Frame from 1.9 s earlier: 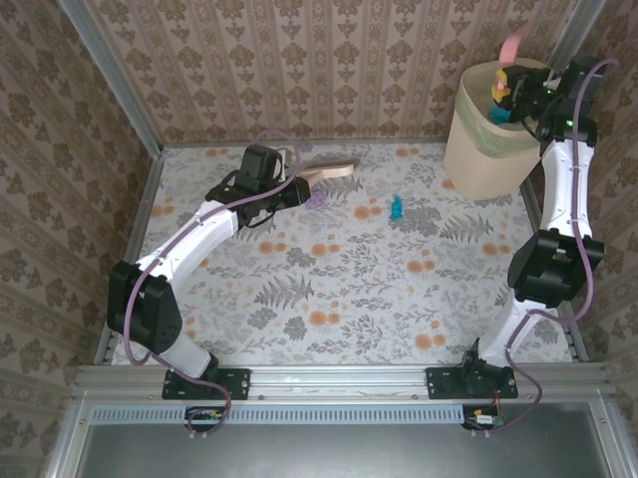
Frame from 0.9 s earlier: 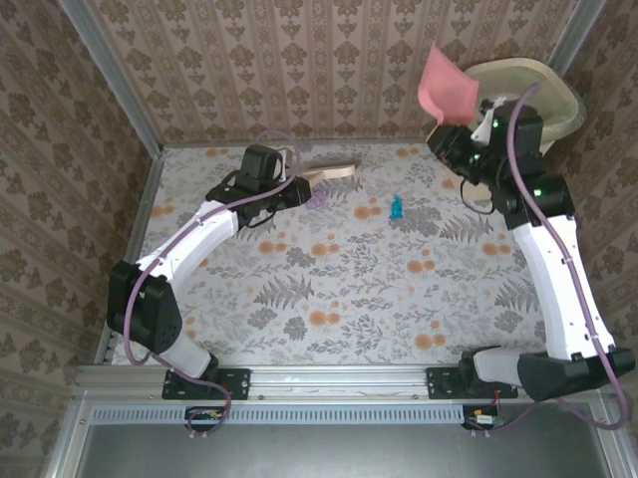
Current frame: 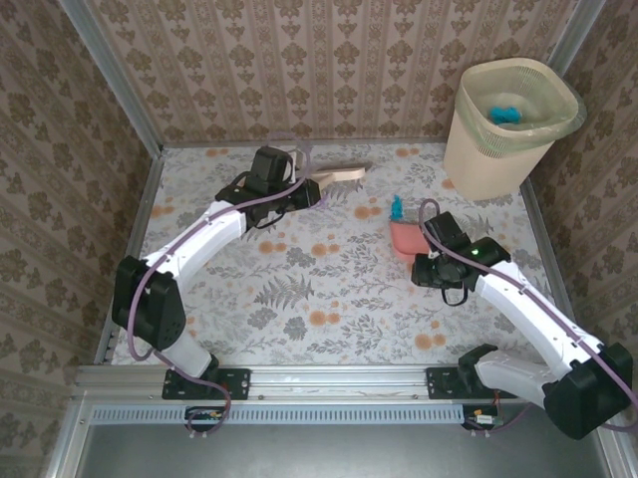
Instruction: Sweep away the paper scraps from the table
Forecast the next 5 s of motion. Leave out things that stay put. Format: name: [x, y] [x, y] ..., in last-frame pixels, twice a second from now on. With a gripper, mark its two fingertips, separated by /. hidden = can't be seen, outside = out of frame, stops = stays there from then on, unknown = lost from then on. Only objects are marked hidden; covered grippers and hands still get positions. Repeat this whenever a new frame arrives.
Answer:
beige hand brush: [333, 175] [349, 180] [365, 187] [373, 193] [379, 199] [385, 212] [386, 212] [388, 215] [388, 229] [379, 223] [352, 191]
pink dustpan: [411, 242] [402, 253] [398, 252] [398, 249] [399, 250] [400, 249] [400, 249] [401, 249] [403, 248] stops
blue paper scrap: [396, 207] [396, 207] [396, 207] [396, 207] [397, 212] hidden hidden hidden [397, 254] stops
robot's left gripper: [311, 194]/[317, 193] [324, 193]/[330, 192] [343, 201]/[350, 201] [350, 202]/[357, 202] [355, 206]/[362, 206] [356, 213]/[363, 215] [358, 217]/[365, 219] [363, 211]/[370, 214] [363, 233]/[369, 237] [352, 226]/[357, 230] [326, 204]/[333, 206]
robot's right gripper: [418, 275]/[427, 276] [411, 291]/[419, 291] [405, 285]/[413, 285] [402, 281]/[410, 281] [405, 284]/[413, 284] [406, 282]/[414, 282] stops

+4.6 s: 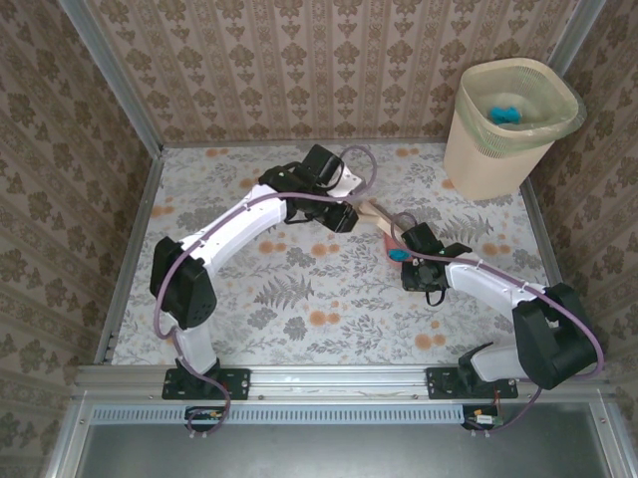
beige hand brush: [377, 219] [346, 184] [305, 163] [291, 159] [290, 159] [289, 158] [292, 158] [293, 158] [294, 158] [294, 158] [287, 162]
pink dustpan: [406, 248] [407, 249] [413, 243] [417, 205] [415, 127] [455, 68] [480, 60] [497, 56] [495, 61] [467, 83] [380, 186]
blue paper scrap: [399, 254] [399, 255] [403, 250] [415, 214] [414, 137] [454, 77] hidden hidden hidden hidden [508, 115]
robot's left gripper: [347, 221]/[353, 225] [316, 199]/[323, 200] [281, 185]/[288, 184] [269, 186]/[276, 184] [271, 186]/[278, 184] [270, 185]/[276, 182] [272, 184]/[278, 182] [273, 184]/[279, 182] [273, 185]/[280, 182] [274, 185]/[280, 182] [269, 190]/[275, 187]
robot's right gripper: [410, 281]/[418, 282] [411, 282]/[419, 283] [412, 280]/[420, 280] [416, 249]/[425, 251] [412, 173]/[422, 174] [440, 104]/[448, 109] [464, 88]/[466, 96] [480, 77]/[478, 86] [490, 70]/[486, 79] [445, 118]/[446, 126] [379, 224]/[387, 225]

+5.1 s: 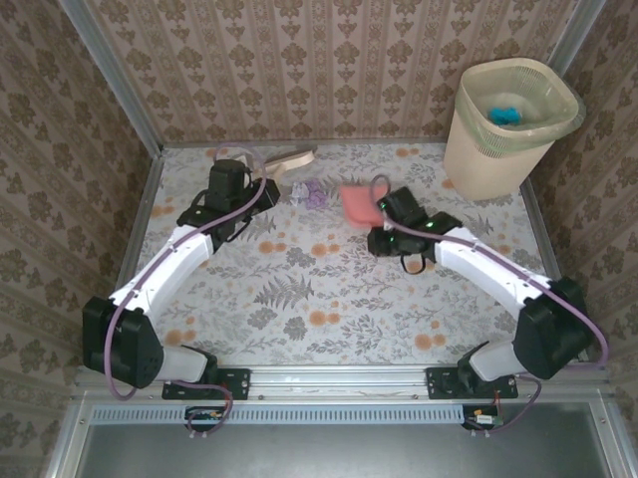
beige hand brush: [285, 163] [280, 161] [318, 163] [331, 180] [343, 201] [351, 198] [335, 189] [323, 191] [333, 198] [336, 201] [337, 196]
pink dustpan: [364, 207] [349, 241] [349, 240] [349, 241] stops
large purple paper scrap: [315, 194] [315, 194] [315, 194] hidden hidden [339, 210] stops
small purple paper scrap: [316, 200] [316, 200] [316, 200] hidden hidden [342, 210] stops
robot's left gripper: [267, 191]/[274, 188] [264, 192]/[270, 189] [295, 186]/[302, 183] [314, 194]/[321, 193] [324, 209]/[331, 208] [328, 206]/[335, 205] [317, 204]/[324, 202] [296, 205]/[303, 203] [309, 210]/[316, 207] [314, 213]/[321, 211] [314, 206]/[321, 205]
robot's right gripper: [374, 243]/[382, 243] [363, 276]/[371, 274] [362, 273]/[369, 270] [366, 270]/[373, 267] [363, 274]/[370, 272] [364, 273]/[372, 270] stops

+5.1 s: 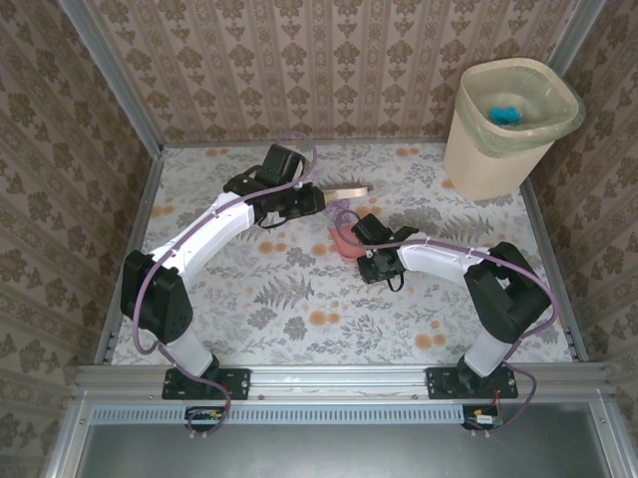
beige hand brush: [337, 194] [342, 202] [347, 208] [352, 214] [334, 209] [327, 213] [333, 234] [337, 245] [313, 204] [303, 139] [278, 156]
pink dustpan: [354, 239] [354, 238] [357, 237] [361, 237] [360, 238] [360, 240] [362, 241] [363, 242] [369, 236] [388, 212] [432, 121]
large purple paper scrap: [338, 210] [343, 216] [348, 221] [353, 225] [352, 226] [353, 231] [360, 240] [364, 246] [365, 244] [385, 223] [432, 133]
small purple paper scrap: [345, 210] [348, 212] [355, 210] [362, 208] stops
robot's left gripper: [314, 207]/[321, 205] [318, 214]/[325, 212] [325, 224]/[331, 222] [323, 227]/[330, 225] [304, 215]/[311, 213] [302, 222]/[310, 220] [312, 240]/[320, 238] [308, 254]/[315, 253] [288, 223]/[295, 221] [284, 169]/[290, 165] [264, 181]/[269, 177]
robot's right gripper: [369, 274]/[377, 272] [368, 273]/[376, 271] [370, 270]/[377, 268] [372, 268]/[380, 266] [373, 269]/[381, 267] [373, 278]/[381, 276] [373, 278]/[381, 277] [373, 276]/[381, 274] [379, 272]/[387, 271] [394, 251]/[403, 250] [424, 166]/[433, 169]

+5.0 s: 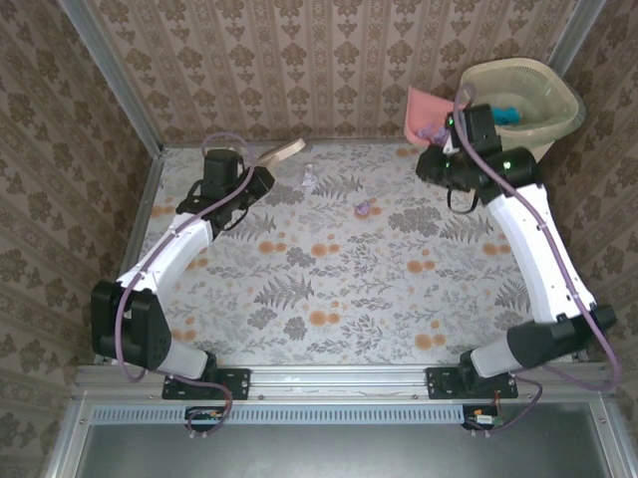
beige hand brush: [278, 156] [278, 155] [285, 160] [285, 160] [286, 160] [293, 160] [316, 161] [340, 183] [349, 202] [352, 211] [345, 191]
pink dustpan: [432, 121] [477, 70] [495, 48] [507, 47] [502, 44] [436, 124] [395, 214] [377, 237] [370, 237] [373, 232] [374, 231]
small purple paper scrap: [362, 208] [362, 208] [362, 208] [362, 208] [362, 208] [362, 208] [362, 208] [362, 208] hidden [368, 232] [365, 231]
robot's left gripper: [264, 181]/[269, 177] [263, 179]/[267, 175] [266, 184]/[271, 179] [266, 184]/[271, 180] [267, 184]/[272, 180] [274, 182]/[279, 179] [290, 180]/[295, 177] [326, 193]/[333, 192] [324, 202]/[331, 202] [332, 213]/[339, 213] [318, 200]/[324, 199]
robot's right gripper: [424, 167]/[433, 170] [457, 104]/[460, 111] [478, 71]/[476, 80] [490, 73]/[486, 83] [492, 61]/[488, 71] [416, 162]/[421, 169] [398, 258]/[406, 258] [390, 273]/[398, 271] [384, 269]/[392, 266] [387, 262]/[394, 260] [387, 263]/[394, 261]

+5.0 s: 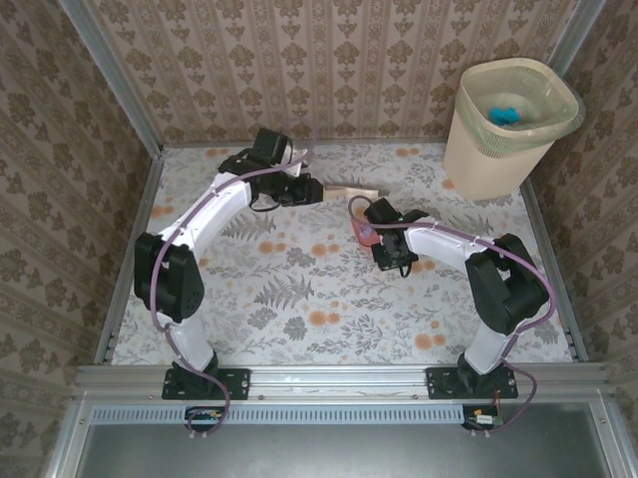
beige hand brush: [345, 191] [308, 168] [274, 165] [282, 165] [303, 174] [338, 185] [345, 194] [320, 181] [331, 199] [341, 212] [329, 195]
pink dustpan: [374, 231] [366, 233] [347, 230] [337, 226] [333, 224] [344, 220] [346, 221] [348, 225] stops
small purple paper scrap: [365, 231] [356, 233] [340, 230] [331, 227] [328, 225] [339, 220] [341, 221] [343, 226] [343, 230] [347, 236] [350, 233]
white paper scrap: hidden [309, 177] [309, 177] [309, 177] [314, 186] [332, 197] [336, 201] [333, 197] [336, 210] [343, 225] [345, 221]
robot's left gripper: [317, 200]/[323, 199] [284, 187]/[291, 185] [257, 186]/[264, 183] [266, 184]/[272, 181] [285, 188]/[292, 186] [314, 195]/[321, 194] [323, 201]/[329, 200] [297, 192]/[304, 190] [304, 202]/[311, 202] [315, 211]/[322, 212] [323, 209]/[330, 210]
robot's right gripper: [386, 263]/[394, 262] [378, 265]/[385, 263] [364, 262]/[372, 259] [355, 257]/[362, 255] [352, 255]/[359, 253] [361, 251]/[368, 250] [363, 251]/[370, 250] [365, 256]/[372, 255] stops

